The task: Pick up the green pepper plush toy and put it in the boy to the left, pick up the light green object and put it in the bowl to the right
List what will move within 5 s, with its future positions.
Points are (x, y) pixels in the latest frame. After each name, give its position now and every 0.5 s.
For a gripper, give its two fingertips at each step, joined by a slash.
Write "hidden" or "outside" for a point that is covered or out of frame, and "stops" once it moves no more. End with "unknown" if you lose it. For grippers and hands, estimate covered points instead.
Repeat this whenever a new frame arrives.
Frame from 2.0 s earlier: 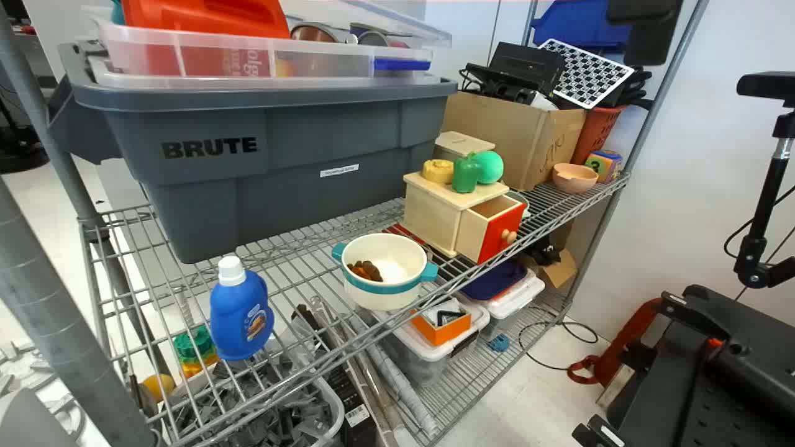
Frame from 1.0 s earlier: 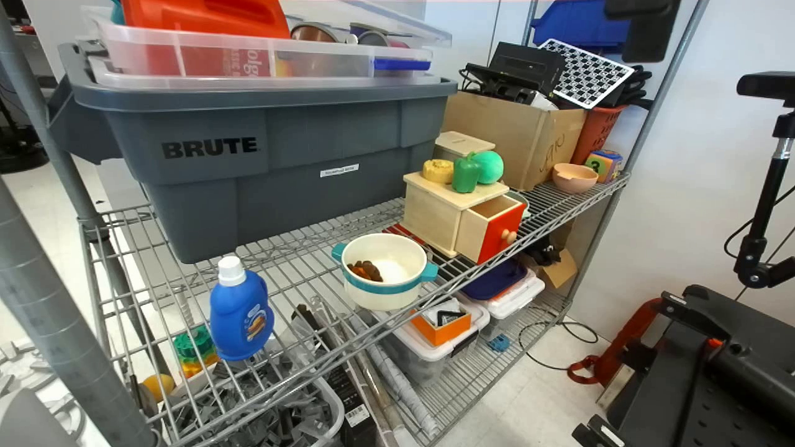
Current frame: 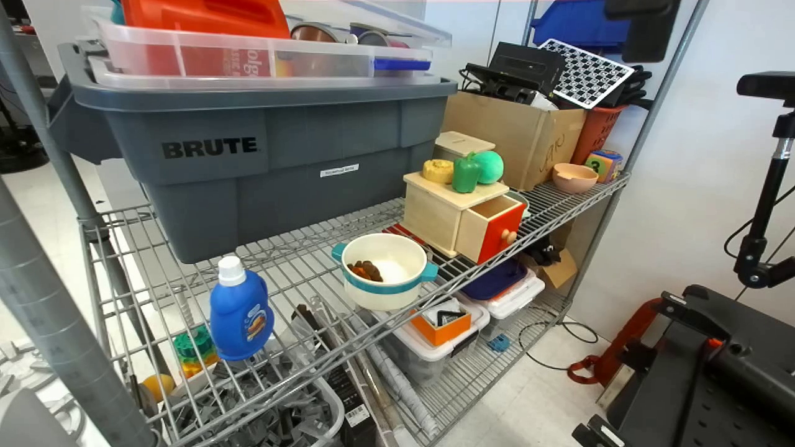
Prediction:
gripper: (641, 61)/(636, 19) (646, 63)/(633, 33) (668, 48)/(623, 57) (621, 57)/(590, 48) (595, 72)/(585, 60) (615, 55)/(592, 54) (623, 54)/(591, 58) stops

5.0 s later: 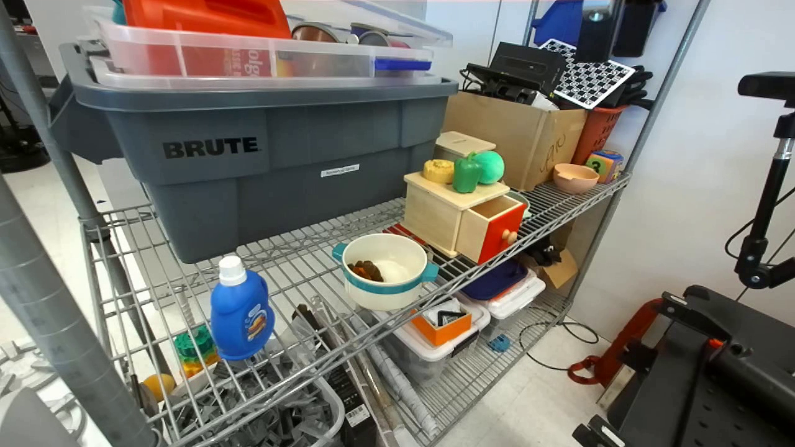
gripper: (625, 57)/(592, 62) (625, 57)/(592, 62) (625, 57)/(592, 62) (625, 60)/(592, 65) (631, 60)/(594, 62) (641, 51)/(606, 48) (598, 54)/(563, 49) (562, 79)/(529, 79) (533, 87)/(501, 87) (509, 105)/(476, 107) (498, 121)/(466, 124)

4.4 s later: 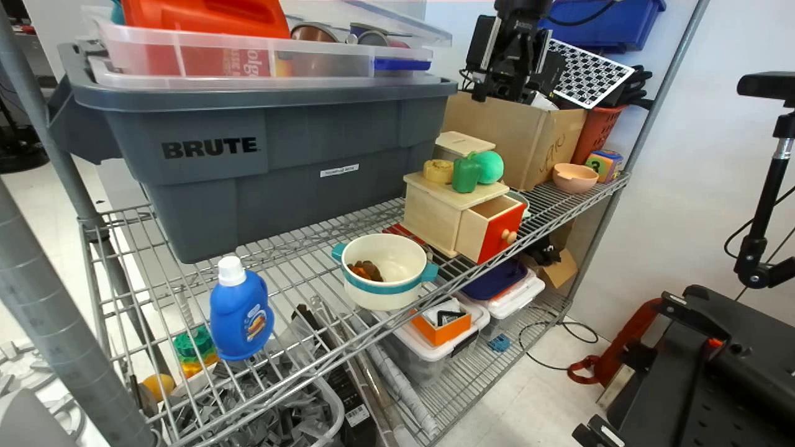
gripper: (513, 99)/(480, 101) (499, 119)/(467, 122) (496, 128)/(464, 132) (495, 142)/(464, 147) (496, 145)/(465, 149) (494, 149)/(463, 153) (492, 155)/(461, 160) (486, 160)/(459, 165) (480, 165)/(464, 168) stops

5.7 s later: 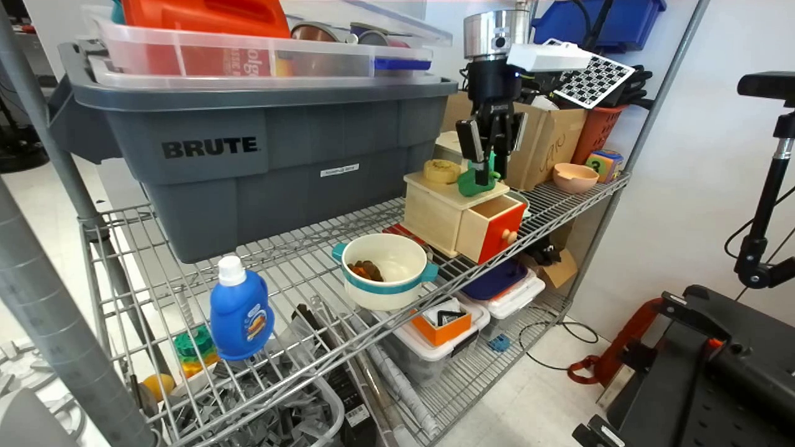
green pepper plush toy: (476, 183) (487, 204) (487, 204) (487, 204) (487, 204) (487, 204) (487, 204) (487, 204) (487, 203) (491, 202) (494, 201)
gripper: (500, 179)/(483, 185) (527, 190)/(510, 196) (541, 182)/(524, 188) (536, 175)/(518, 181) (520, 179)/(503, 185) (499, 185)/(482, 191) (490, 180)/(473, 187) (489, 181)/(472, 187) (484, 188)/(467, 195) (488, 198)/(472, 206) (487, 198)/(471, 205)

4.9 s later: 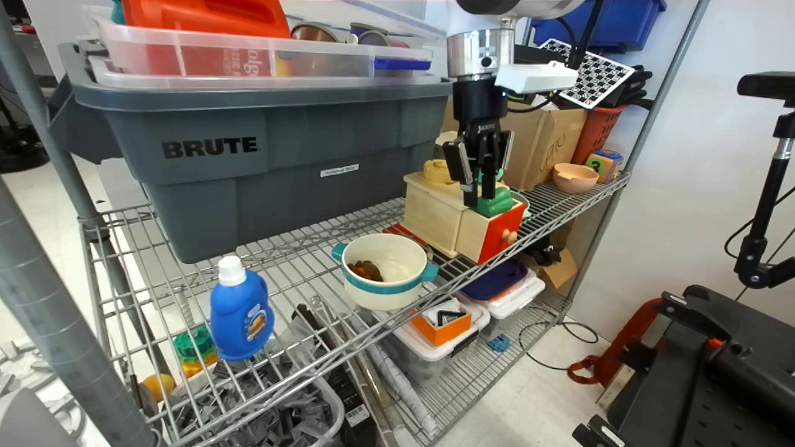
gripper: (487, 198)/(471, 205) (491, 196)/(475, 203) (498, 194)/(482, 201) (497, 193)/(482, 199) (495, 176)/(479, 182) (503, 161)/(487, 167) (516, 156)/(500, 161) (511, 165)/(496, 170) (505, 182)/(490, 188) (508, 188)/(492, 194) (512, 191)/(497, 197)

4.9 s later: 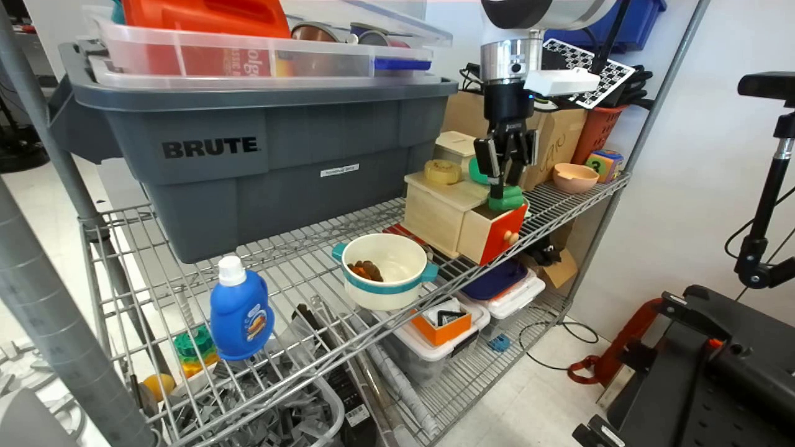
gripper: (512, 191)/(497, 197) (507, 186)/(492, 191) (501, 174)/(486, 180) (501, 167)/(485, 173) (510, 151)/(480, 161) (514, 146)/(484, 157) (529, 154)/(500, 164) (532, 155)/(502, 166) (537, 132)/(506, 141) (532, 107)/(501, 113) (524, 107)/(493, 113)

